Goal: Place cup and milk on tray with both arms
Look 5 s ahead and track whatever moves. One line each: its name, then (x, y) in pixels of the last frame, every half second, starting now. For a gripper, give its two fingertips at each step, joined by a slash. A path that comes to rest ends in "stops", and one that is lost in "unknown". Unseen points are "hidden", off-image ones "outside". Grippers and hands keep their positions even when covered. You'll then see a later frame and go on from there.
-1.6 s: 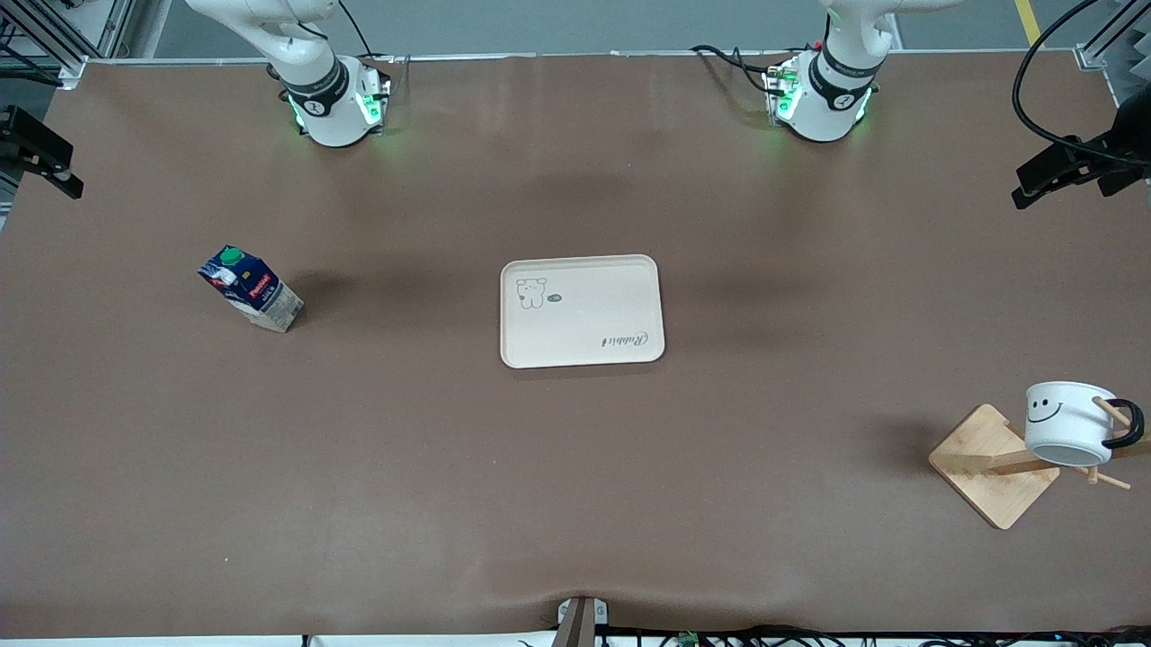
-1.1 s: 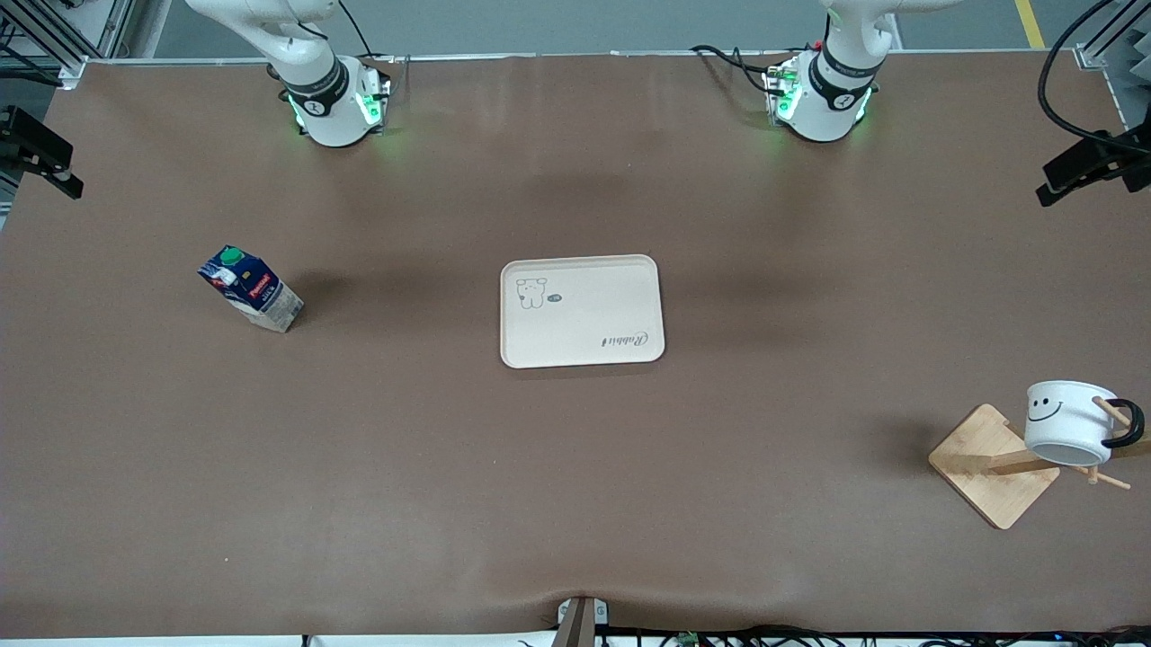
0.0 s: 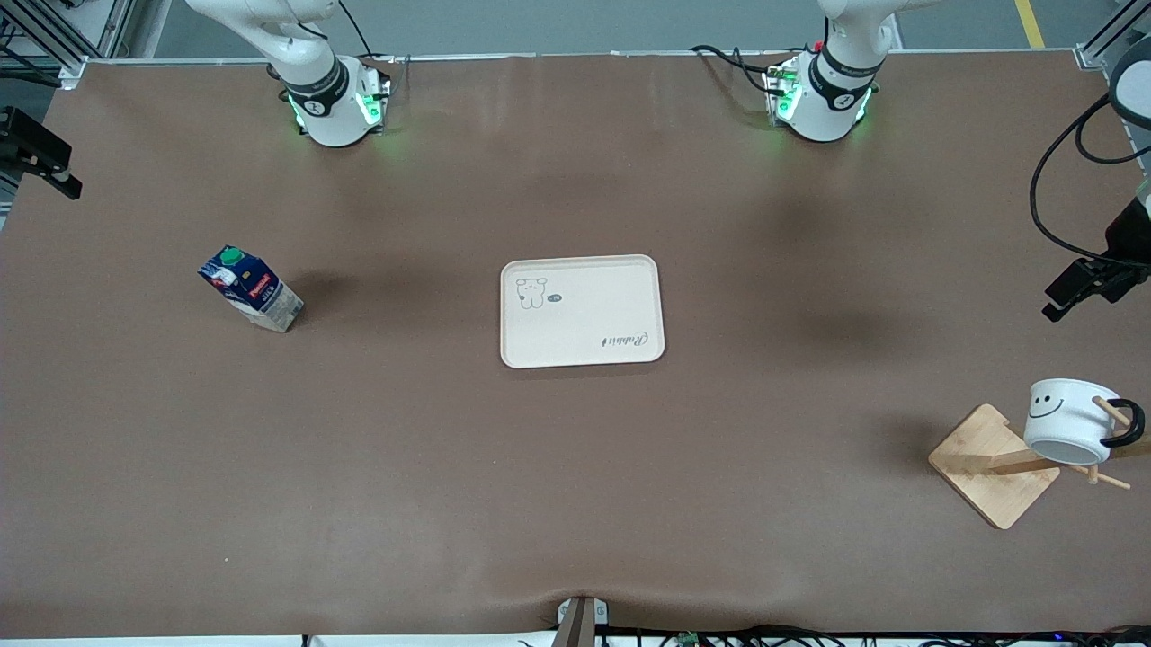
white smiley mug: (1075, 421) (1075, 421) (1075, 421) (1076, 422) (1079, 425) (1061, 420) (1012, 369) (909, 327) (778, 309) hidden hidden
robot's left gripper: (1052, 317)/(1104, 300) (1045, 353)/(1091, 336) (1044, 388)/(1091, 373) (1036, 410)/(1082, 397) (1034, 414)/(1047, 412) (1018, 412)/(1025, 412) (977, 352)/(982, 352) (887, 304)/(893, 303) (749, 291)/(755, 290) (625, 269)/(630, 267) (602, 268)/(606, 266)
robot's right gripper: outside/(76, 193) (10, 227)/(95, 218) (51, 277)/(126, 268) (43, 281)/(117, 272) (47, 284)/(120, 276) (48, 285)/(120, 277) (67, 296)/(135, 289) (74, 293)/(138, 289) (99, 279)/(157, 290) (156, 288)/(208, 300) (187, 260)/(235, 276)

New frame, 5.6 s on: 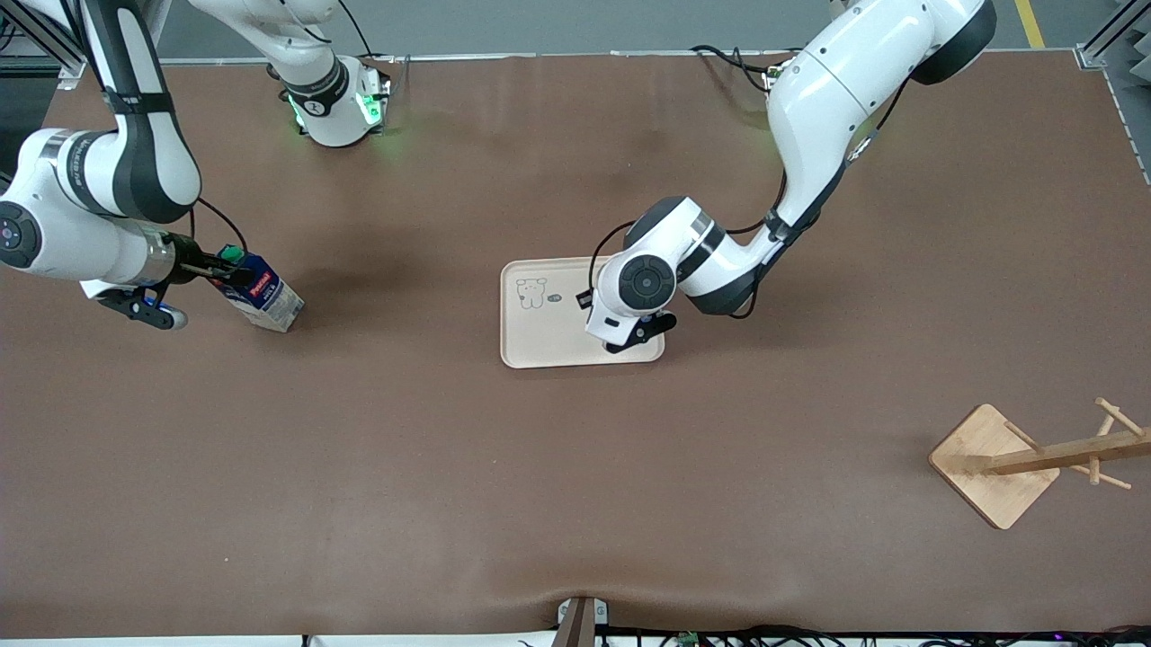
blue milk carton: (254, 289) (236, 273) (334, 274) (432, 276) (530, 277) (534, 281) stops
robot's left gripper: (602, 287)/(606, 286) (588, 300)/(618, 287) (585, 315)/(633, 296) (734, 357)/(792, 338) (890, 342)/(955, 321) (978, 272)/(1057, 255) (1026, 225)/(1108, 210) (1012, 222)/(1093, 209) (1008, 224)/(1089, 212) (999, 221)/(1078, 210) (951, 216)/(1028, 209)
robot's right gripper: (216, 261)/(250, 275) (193, 243)/(225, 255) (263, 225)/(294, 230) (411, 224)/(442, 231) (504, 255)/(532, 261) (515, 255)/(543, 260) (510, 262)/(538, 266) (509, 271)/(552, 278) (487, 276)/(540, 288) (390, 271)/(446, 293) (257, 267)/(313, 296)

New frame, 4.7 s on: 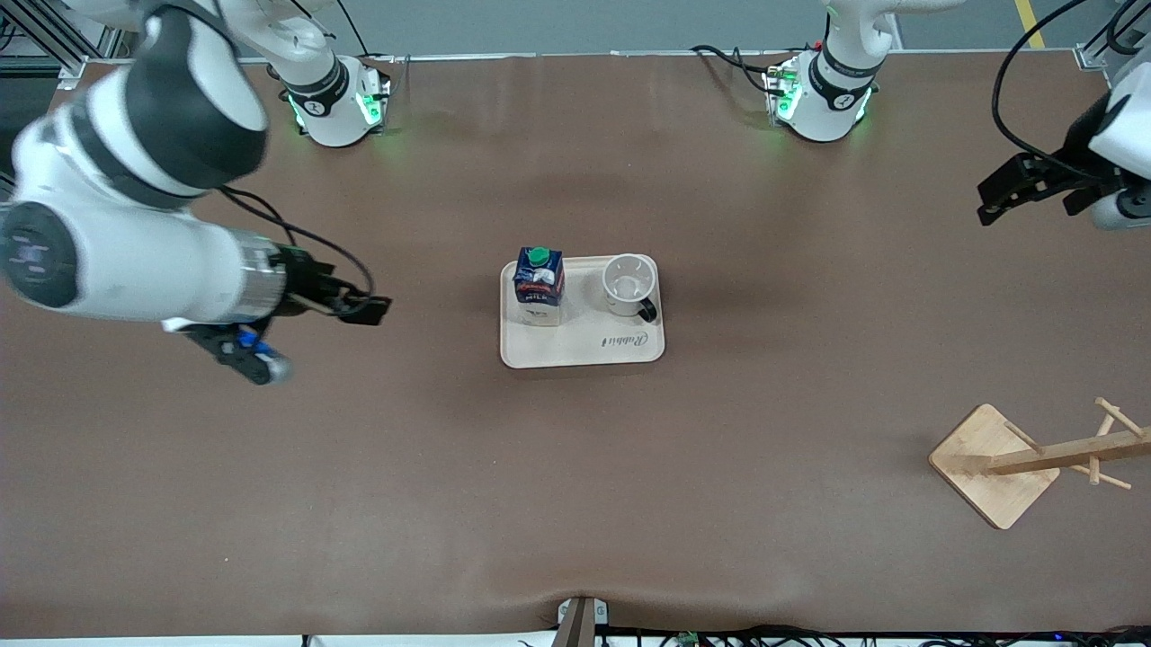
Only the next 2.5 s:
robot's left gripper: (985, 219)/(1062, 209) (950, 217)/(1028, 211) (962, 217)/(1040, 210) stops
robot's right gripper: (335, 273)/(387, 304) (193, 260)/(260, 279) (97, 249)/(166, 255) (18, 209)/(93, 220) outside/(79, 206) outside/(79, 205)

